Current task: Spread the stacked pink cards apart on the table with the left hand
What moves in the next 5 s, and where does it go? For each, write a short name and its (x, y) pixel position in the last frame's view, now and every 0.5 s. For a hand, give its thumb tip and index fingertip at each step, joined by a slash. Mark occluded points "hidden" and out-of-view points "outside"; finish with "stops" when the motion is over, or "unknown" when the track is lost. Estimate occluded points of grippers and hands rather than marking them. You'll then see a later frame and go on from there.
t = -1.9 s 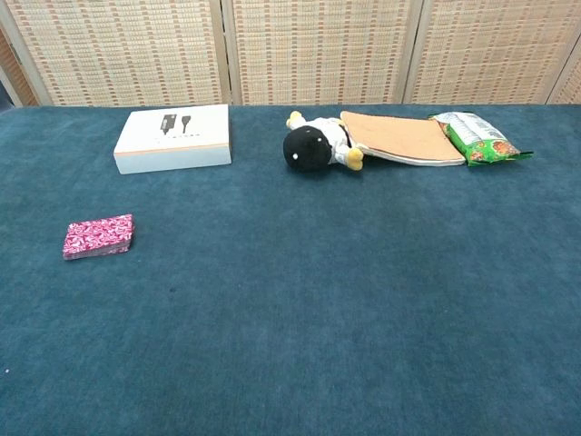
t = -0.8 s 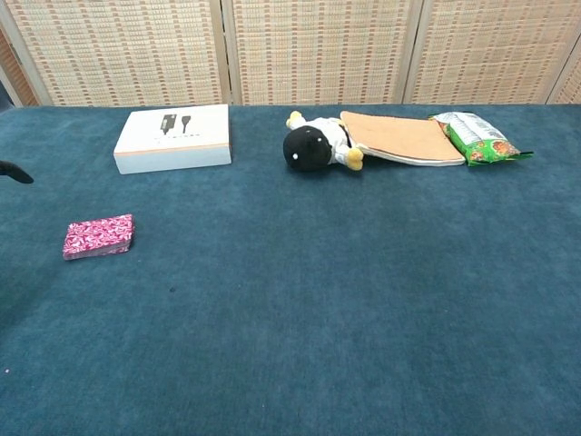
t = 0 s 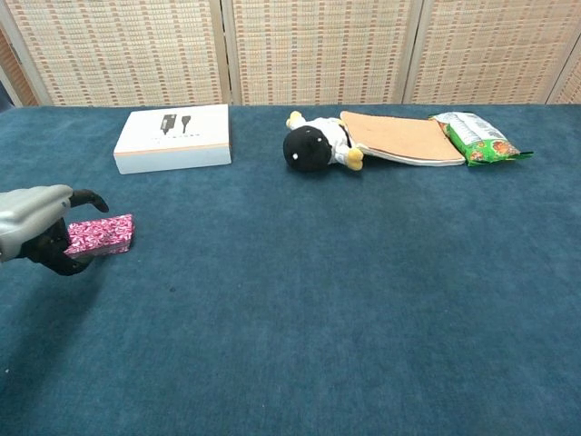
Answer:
packet of pink patterned cards: (98, 233) (98, 233) (98, 233) (99, 233) (100, 234) (100, 233) (99, 233) (99, 233) (100, 233) (72, 217) (4, 221)
left hand: (92, 257)/(107, 210) (106, 251)/(112, 206) (108, 256)/(110, 213) (107, 257)/(108, 221) (111, 258)/(111, 223) (109, 257)/(111, 216) (104, 254)/(108, 216) (102, 253)/(105, 219) (103, 253)/(105, 221) (68, 238)/(74, 203) (0, 242)/(1, 205)

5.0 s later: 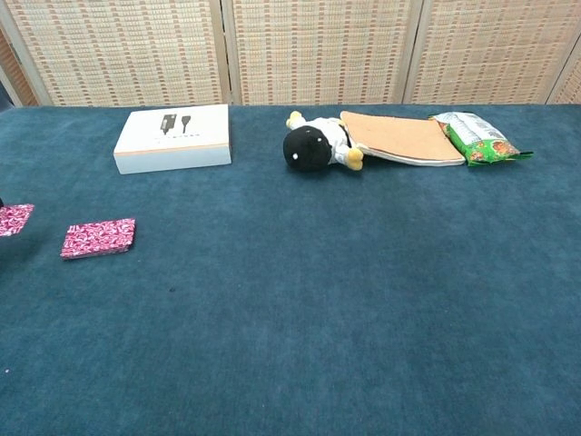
packet of pink patterned cards: (4, 221) (2, 245) (4, 245) (4, 245) hidden hidden hidden hidden hidden hidden (4, 245)
packet of pink patterned cards: (99, 237) (99, 237) (99, 237) (99, 237) (99, 237) (99, 237) (98, 235) (98, 234) (98, 235) (92, 229) (31, 227)
left hand: (0, 242)/(1, 205) outside (0, 255)/(5, 203) (65, 258)/(76, 216) (95, 259)/(107, 221) (105, 258)/(115, 222) (99, 254)/(106, 214) (99, 255)/(103, 217) (97, 254)/(101, 223) (88, 250)/(93, 216) (18, 251)/(28, 213)

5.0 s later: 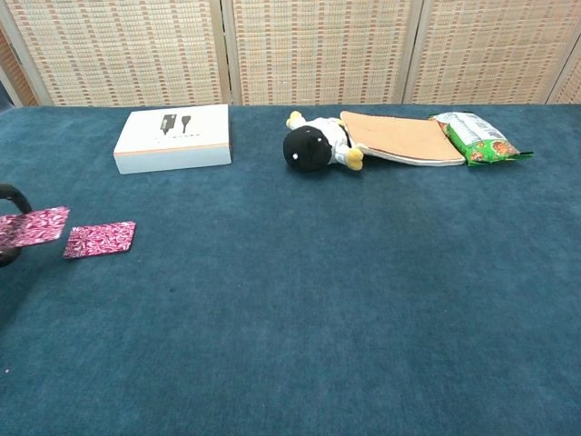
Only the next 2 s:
robot's left hand: (2, 241) outside outside outside outside

